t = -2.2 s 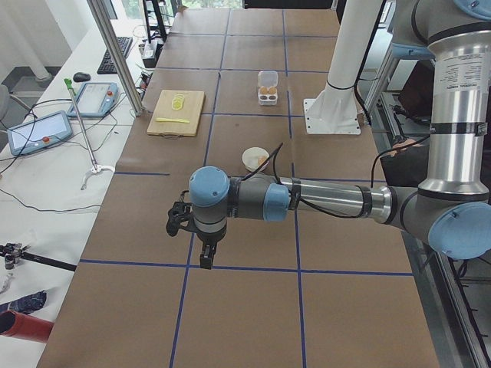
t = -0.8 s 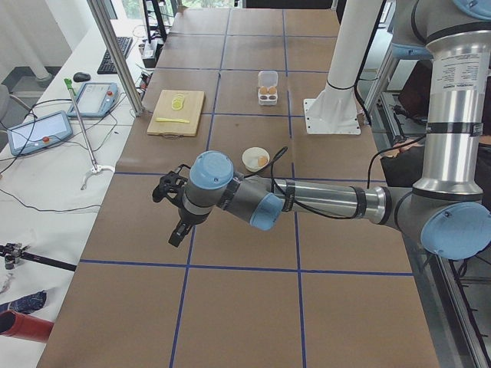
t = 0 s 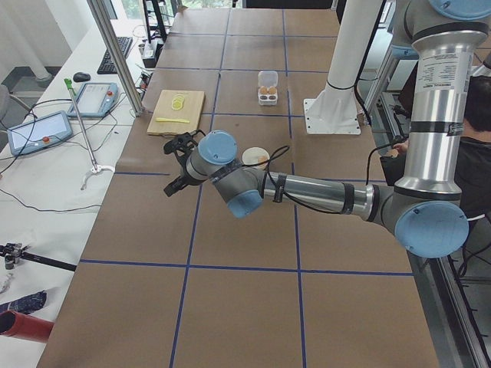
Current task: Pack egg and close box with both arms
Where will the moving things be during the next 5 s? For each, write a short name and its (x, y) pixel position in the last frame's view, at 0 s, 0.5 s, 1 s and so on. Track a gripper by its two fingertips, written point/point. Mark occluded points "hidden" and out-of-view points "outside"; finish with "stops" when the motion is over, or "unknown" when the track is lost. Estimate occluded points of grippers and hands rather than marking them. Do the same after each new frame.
left gripper: (167, 195)/(171, 189) (197, 167)/(200, 162) (221, 156)/(224, 152) (242, 155)/(245, 151) (249, 158)/(253, 154) (252, 162)/(256, 158) (252, 165)/(258, 161) (253, 166)/(257, 163) (247, 151)/(251, 148) (242, 130)/(245, 127) (236, 98)/(239, 95)

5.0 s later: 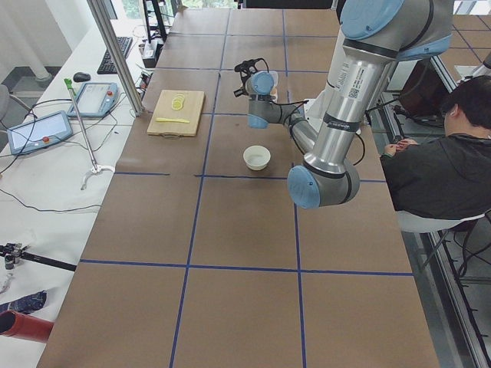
brown egg: hidden (253, 83) (257, 88) (262, 94) stops
left gripper: (236, 96)/(239, 93) (246, 93)/(248, 89) (252, 93)/(254, 89) (256, 93)/(260, 90) (247, 94)/(249, 91) (232, 97)/(233, 92) (218, 99)/(216, 93) (196, 148)/(192, 141) (172, 213)/(164, 205) (183, 268)/(178, 262) (201, 281)/(201, 276)

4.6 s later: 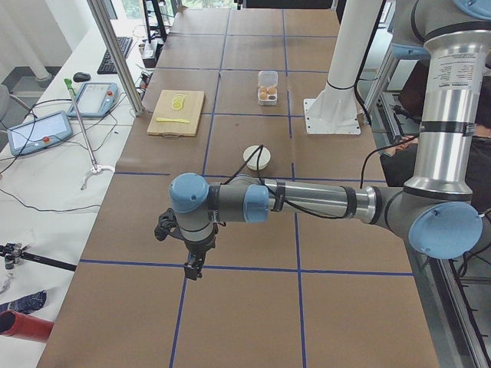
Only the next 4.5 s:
left gripper: (193, 280)/(189, 275) (204, 281)/(205, 276) (203, 279)/(204, 274) (200, 277)/(202, 272) (198, 275)/(200, 270) (197, 274)/(199, 268) stops
right gripper: outside (240, 21)/(242, 20) (246, 41)/(248, 40) (253, 64)/(254, 62) (255, 72)/(256, 71) (252, 65)/(253, 63) (249, 57)/(249, 56) (248, 45)/(249, 43) (249, 30)/(250, 29) (250, 16)/(251, 15)

